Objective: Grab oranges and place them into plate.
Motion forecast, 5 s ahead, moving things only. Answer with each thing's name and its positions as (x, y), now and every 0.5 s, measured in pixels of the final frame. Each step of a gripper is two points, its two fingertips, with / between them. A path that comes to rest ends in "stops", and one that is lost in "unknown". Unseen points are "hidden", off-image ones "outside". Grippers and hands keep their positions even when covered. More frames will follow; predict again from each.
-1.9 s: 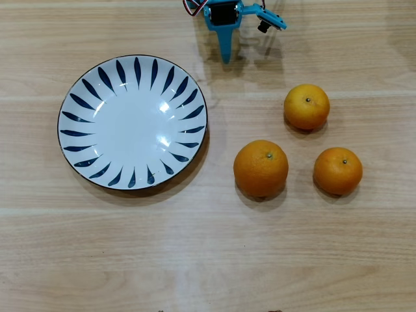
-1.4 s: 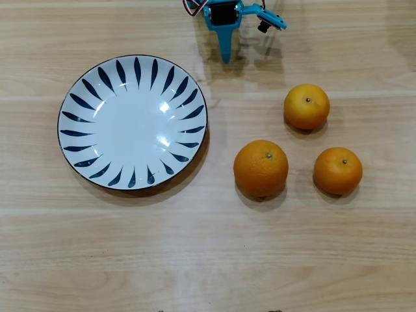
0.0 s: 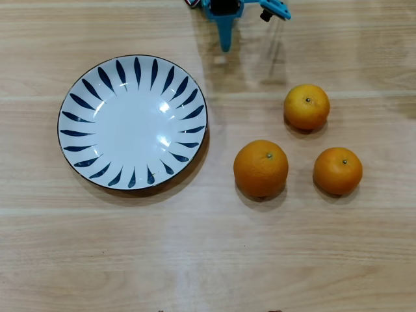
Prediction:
yellowish orange: (307, 107) (307, 107) (307, 107) (307, 107) (307, 107) (307, 107) (307, 107) (310, 105) (276, 93) (200, 81) (149, 75)
gripper: (227, 52)/(227, 52) (267, 13)/(267, 13) (294, 40)/(294, 42) (299, 46)/(293, 87) (316, 57)/(275, 90) (331, 91)/(286, 117) (332, 97)/(290, 121) (328, 102)/(303, 115) (296, 93)/(267, 105) (205, 83)/(176, 84) (160, 79)/(126, 75)

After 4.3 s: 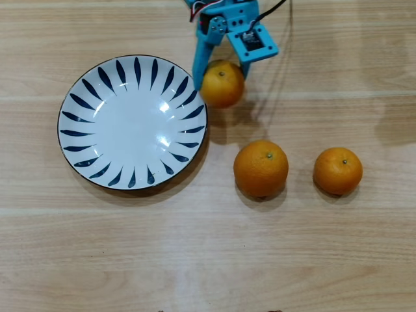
yellowish orange: (221, 84) (169, 78) (142, 79) (149, 86) stops
large orange: (261, 168) (261, 168) (261, 168) (261, 168) (261, 168) (261, 168) (261, 169) (264, 169) (262, 158) (142, 73) (115, 75)
gripper: (234, 87)/(204, 91) (174, 80)/(143, 77) (158, 80)/(111, 75) (229, 101)/(188, 106) (297, 145)/(243, 162) (294, 169)/(248, 181) (289, 172)/(252, 181) (290, 172)/(255, 180) (288, 161)/(249, 172) (164, 86)/(114, 78) (138, 86)/(99, 80)

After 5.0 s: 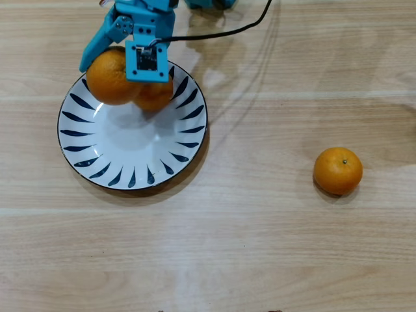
large orange: (115, 75) (102, 112) (97, 138) (98, 141) stops
small deep-colored orange: (338, 171) (338, 171) (338, 171) (338, 171) (338, 171) (338, 171) (339, 171) (311, 158) (242, 124) (172, 91) (165, 122)
gripper: (138, 86)/(99, 80) (137, 88)/(81, 81) (267, 104)/(236, 112) (369, 137)/(328, 160) (375, 165)/(334, 187) (363, 170)/(324, 189) (367, 169)/(333, 185) (367, 169)/(337, 184) (358, 149)/(325, 166) (200, 104)/(160, 105) (180, 108)/(139, 107)

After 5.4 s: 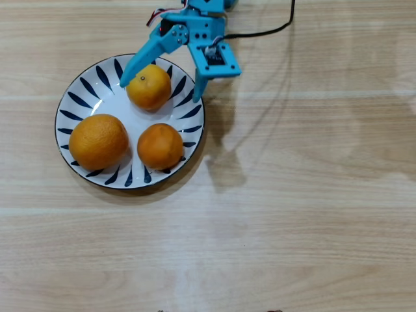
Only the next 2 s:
small deep-colored orange: (160, 146) (167, 141) stops
gripper: (192, 104)/(140, 105) (210, 54)/(207, 55) (219, 65)/(219, 65) (223, 67)/(223, 67) (223, 67)/(223, 67)

